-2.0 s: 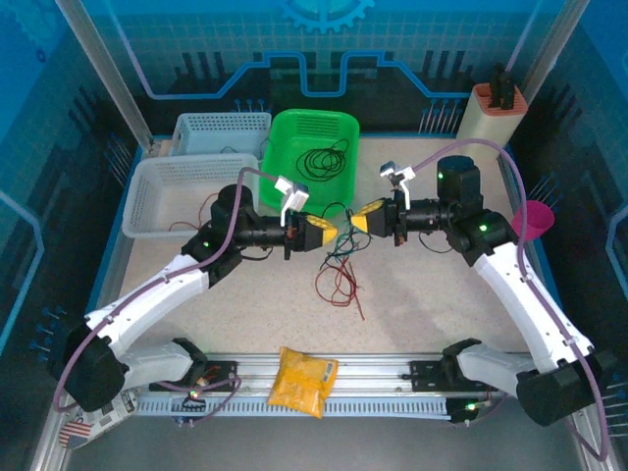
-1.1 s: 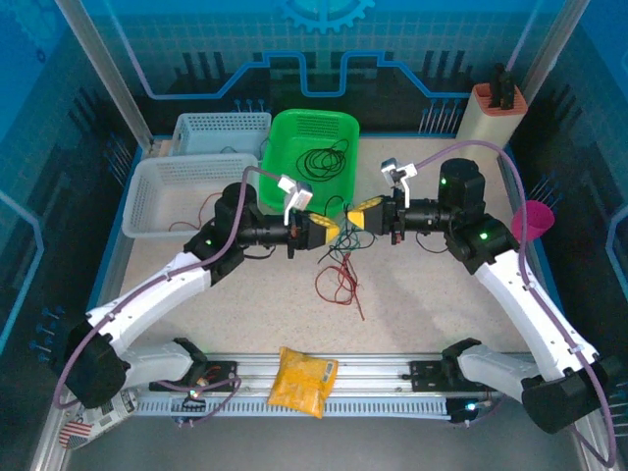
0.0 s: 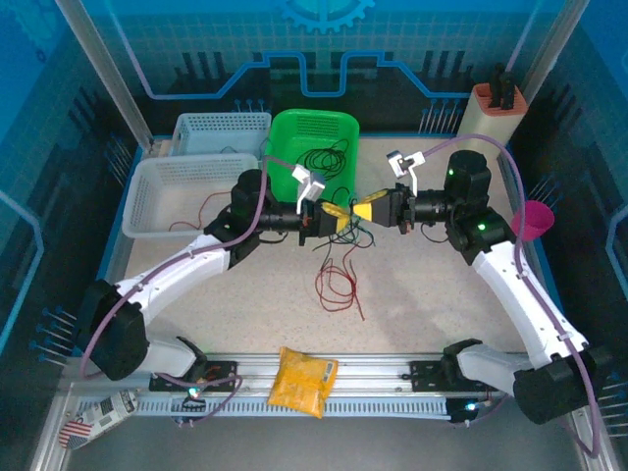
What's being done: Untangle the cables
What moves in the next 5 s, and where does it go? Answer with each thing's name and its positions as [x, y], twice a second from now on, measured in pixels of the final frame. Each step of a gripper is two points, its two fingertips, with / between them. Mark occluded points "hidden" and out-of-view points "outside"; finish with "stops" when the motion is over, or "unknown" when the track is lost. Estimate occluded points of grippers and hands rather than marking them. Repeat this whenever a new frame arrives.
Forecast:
green cable: [348, 222] [349, 217] [354, 207] [360, 200] [366, 196] [370, 189] [370, 185] [368, 189] [364, 191] [361, 193] [360, 195]
green cable: [348, 235] [350, 232] [355, 229] [360, 229] [367, 229] [368, 220] [363, 214] [361, 219] [359, 222] [357, 226] [356, 228]
black cable: [343, 221] [344, 218] [346, 213] [352, 212] [358, 211] [361, 203] [360, 196] [356, 199] [354, 202] stops
black cable: [349, 233] [349, 230] [351, 223] [358, 217] [365, 214] [368, 205] [367, 199] [363, 203] [361, 206] [358, 209] [357, 211]
robot's left gripper: [349, 218]/[349, 218] [349, 217]/[349, 218] [349, 216]/[350, 217] [352, 214]/[352, 215] [356, 216]/[356, 217] [356, 217]/[356, 218] [326, 215]/[332, 229] [339, 205]/[348, 218] [351, 199]/[358, 211] [354, 201]/[359, 209] [357, 206]/[357, 207]
robot's right gripper: [356, 209]/[356, 208] [358, 201]/[358, 201] [359, 187]/[359, 187] [364, 181]/[365, 181] [373, 178]/[373, 178] [370, 179]/[370, 179] [378, 167]/[378, 167] [375, 173]/[375, 173] [369, 178]/[369, 178] [365, 180]/[365, 180] [363, 180]/[363, 180]

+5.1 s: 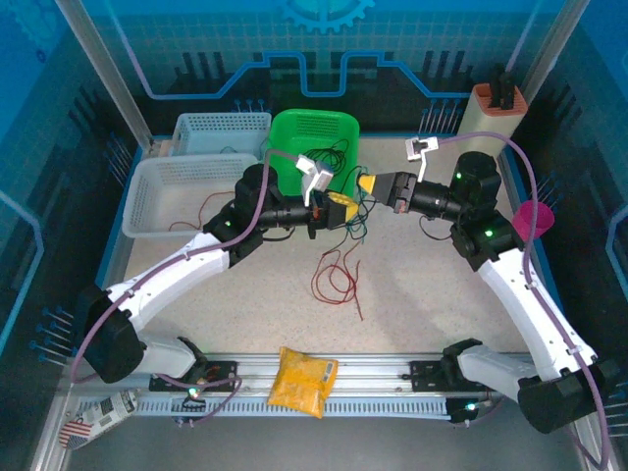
green cable: [359, 195] [354, 202] [353, 210] [354, 222] [355, 233] [358, 233] [357, 226] [358, 224] stops
green cable: [355, 229] [347, 232] [346, 239] [346, 248] [350, 259] [357, 265] [353, 265] [352, 269] [349, 269] [337, 255] [321, 248]
black cable: [350, 205] [344, 209] [346, 215] [345, 224] [343, 235] [341, 238] [342, 239] [344, 240] [343, 238] [336, 228] [324, 230]
black cable: [356, 212] [351, 220] [351, 227] [349, 239] [347, 253] [350, 256] [346, 254] [346, 257] [344, 258] [337, 247] [326, 249]
robot's left gripper: [357, 207]/[357, 207] [347, 211]/[347, 212] [346, 220]/[346, 221] [344, 223]/[344, 224] [339, 213]/[339, 213] [336, 214]/[337, 218] [325, 217]/[327, 234] [346, 225]/[351, 241] [356, 230]/[356, 231] [334, 195]/[334, 195] [327, 199]/[332, 204]
robot's right gripper: [363, 181]/[363, 181] [360, 191]/[360, 191] [361, 200]/[361, 200] [363, 211]/[363, 211] [365, 234]/[365, 234] [363, 227]/[363, 227] [366, 222]/[366, 222] [364, 218]/[364, 218] [366, 219]/[366, 219] [368, 231]/[369, 231] [372, 228]/[372, 228]

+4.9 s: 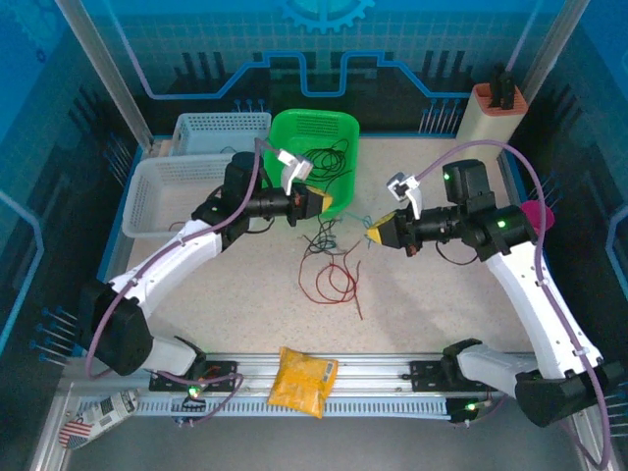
green cable: [359, 223] [368, 217] [365, 219] [355, 225] [355, 223] [342, 212] [300, 184] [251, 147] [229, 122] [233, 140] [228, 139]
green cable: [323, 242] [316, 265] stops
black cable: [324, 218] [323, 266] stops
black cable: [322, 238] [340, 282] stops
robot's left gripper: [331, 199]/[331, 200] [316, 197]/[328, 210] [318, 210]/[319, 229] [335, 218]/[334, 232] [338, 217]/[338, 218] [332, 206]/[332, 206] [289, 182]/[290, 182] [226, 160]/[227, 160] [212, 114]/[212, 114] [209, 129]/[230, 118] [207, 126]/[234, 117]
robot's right gripper: [370, 232]/[370, 231] [374, 222]/[374, 221] [369, 226]/[369, 225] [362, 234]/[362, 233] [359, 235]/[371, 214] [369, 228]/[389, 209] [369, 224]/[389, 205] [365, 222]/[387, 204] [359, 217]/[381, 204] [356, 209]/[379, 196] [362, 219]/[384, 209]

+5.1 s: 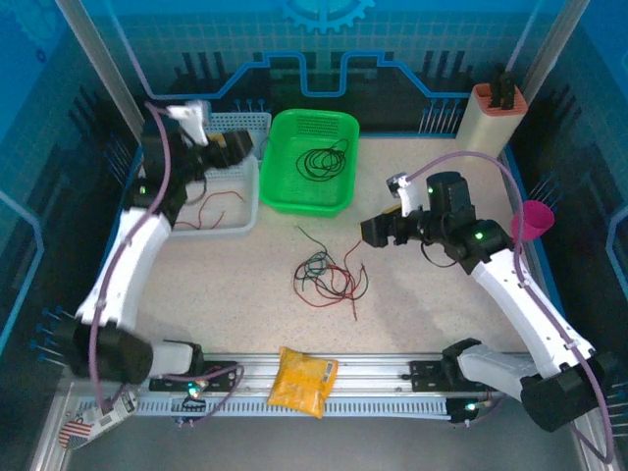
green cable: [315, 266] [315, 266] [315, 266] [315, 266] [315, 265] [315, 265] [315, 265] [315, 265] [315, 265] [338, 257] [350, 256]
black cable: [321, 265] [321, 265] [321, 265] [322, 265] [321, 261] [321, 257] [320, 257] [320, 257] [320, 256] [318, 250] [312, 245]
black cable: [341, 283] [341, 283] [341, 283] [341, 283] [337, 279] [334, 275] [333, 275] [333, 275] [333, 275] [346, 257] [360, 239]
robot's left gripper: [223, 138]/[248, 135] [283, 252]/[299, 254] [302, 261]/[310, 263] [304, 259]/[313, 261] [310, 260]/[311, 260] [307, 244]/[308, 244] [305, 244]/[305, 244] [304, 245]/[305, 245] [305, 241]/[306, 241] [296, 237]/[297, 237] [276, 237]/[277, 237]
robot's right gripper: [360, 226]/[382, 216] [353, 258]/[372, 257] [350, 256]/[368, 258] [348, 252]/[367, 254] [350, 252]/[369, 253] [342, 259]/[360, 259] [343, 273]/[357, 257] [359, 283]/[362, 261] [350, 278]/[350, 275] [366, 249]/[366, 248] [400, 221]/[400, 221]

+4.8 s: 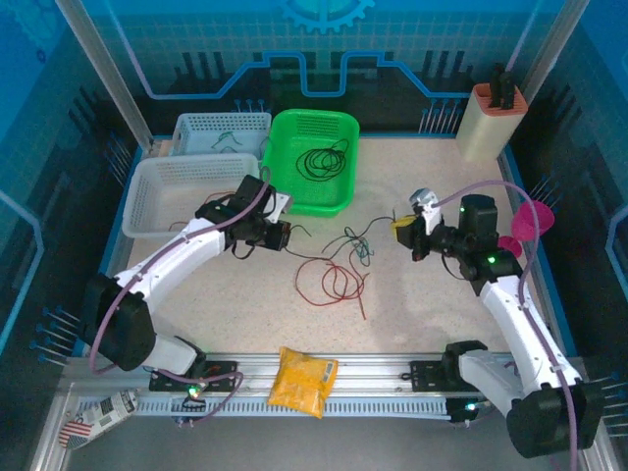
green cable: [361, 248] [335, 268] [335, 268] [329, 261] [320, 255] stops
black cable: [318, 246] [303, 243] [293, 232] [277, 206] [255, 179] [258, 120] [267, 86] [285, 118] [295, 151] [300, 167] [300, 167]
black cable: [360, 239] [361, 239] [367, 240] [324, 242] [294, 238] [275, 236] [269, 240] [267, 241] stops
robot's left gripper: [285, 239]/[286, 239] [261, 231]/[262, 231] [241, 219]/[242, 219] [232, 186]/[233, 186] [201, 128]/[202, 128] [220, 82]/[221, 82] [230, 43]/[230, 43] [263, 90]/[268, 90] [252, 125]/[280, 128] [239, 240]/[261, 236] [234, 260]/[250, 256]
robot's right gripper: [392, 225]/[392, 225] [403, 221]/[403, 221] [417, 229]/[417, 229] [407, 224]/[437, 223] [405, 223]/[435, 223] [402, 223]/[430, 226] [403, 222]/[431, 224] [402, 222]/[430, 225] [394, 226]/[417, 224] [391, 228]/[412, 224] [388, 228]/[408, 225]

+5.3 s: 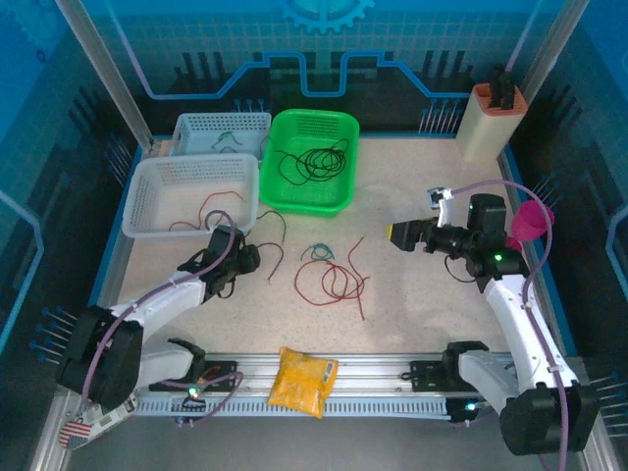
black cable: [264, 243] [264, 243] [265, 243] [268, 250] [290, 200] [316, 136] [316, 169] stops
robot's left gripper: [234, 258]/[252, 254] [231, 254]/[250, 248] [235, 250]/[240, 248] [240, 248]/[241, 248] [252, 190]/[253, 190] [290, 129]/[291, 129] [280, 141]/[312, 140] [289, 218]/[310, 224] [301, 252]/[318, 254] [305, 254]/[318, 256] [298, 240]/[315, 244]
robot's right gripper: [388, 227]/[407, 225] [388, 224]/[408, 221] [389, 219]/[407, 215] [392, 219]/[410, 214] [391, 217]/[409, 215] [393, 219]/[412, 216] [390, 226]/[408, 223] [385, 234]/[402, 237] [383, 242]/[399, 250] stops

